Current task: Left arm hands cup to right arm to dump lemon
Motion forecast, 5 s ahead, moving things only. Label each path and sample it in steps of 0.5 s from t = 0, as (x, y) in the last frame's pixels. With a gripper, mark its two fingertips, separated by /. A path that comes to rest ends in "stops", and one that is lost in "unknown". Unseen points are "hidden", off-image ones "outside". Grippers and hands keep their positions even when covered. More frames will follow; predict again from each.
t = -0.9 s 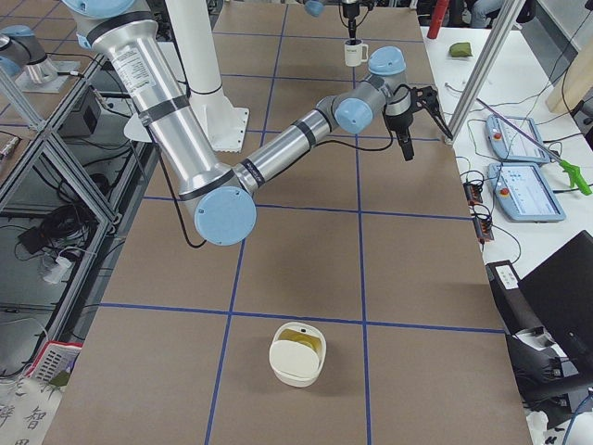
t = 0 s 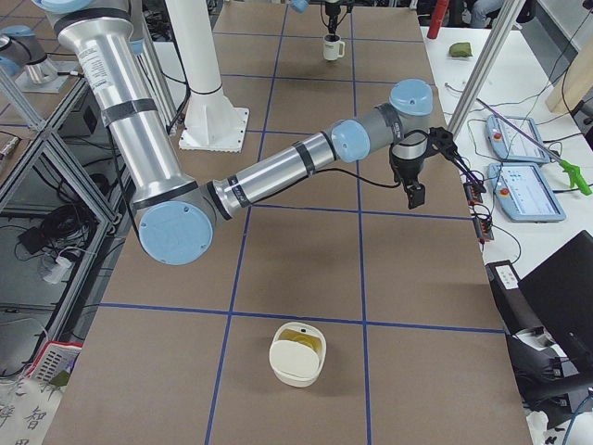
robot's left gripper: (331, 41)/(331, 41) (331, 38)/(329, 42) (337, 21)/(332, 29) outside/(330, 3) outside outside stops
robot's right gripper: (397, 189)/(411, 214) (376, 229)/(389, 256) (356, 260)/(367, 289) (346, 274)/(354, 304) (338, 283)/(344, 314) (327, 289)/(332, 321) (324, 284)/(328, 316) stops

